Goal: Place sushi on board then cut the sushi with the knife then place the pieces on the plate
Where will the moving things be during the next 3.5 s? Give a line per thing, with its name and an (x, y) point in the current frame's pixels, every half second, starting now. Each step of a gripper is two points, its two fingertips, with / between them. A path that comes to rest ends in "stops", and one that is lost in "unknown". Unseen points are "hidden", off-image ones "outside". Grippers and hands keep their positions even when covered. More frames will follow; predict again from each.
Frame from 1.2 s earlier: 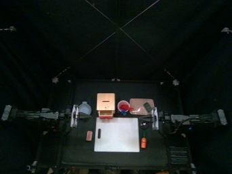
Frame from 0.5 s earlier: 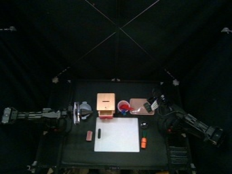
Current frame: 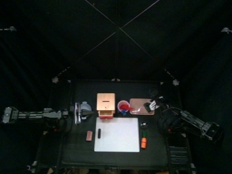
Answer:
dark green toy sushi roll: (148, 107) (148, 107) (148, 107) (147, 107) (145, 109) (140, 116) (132, 127) (129, 132)
right gripper: (150, 111)/(145, 104) (149, 112)/(145, 104) (149, 111)/(145, 105) (148, 110)/(145, 105) (145, 111)/(143, 107) (140, 119)/(138, 115) (133, 130)/(130, 125) (129, 134)/(127, 130)

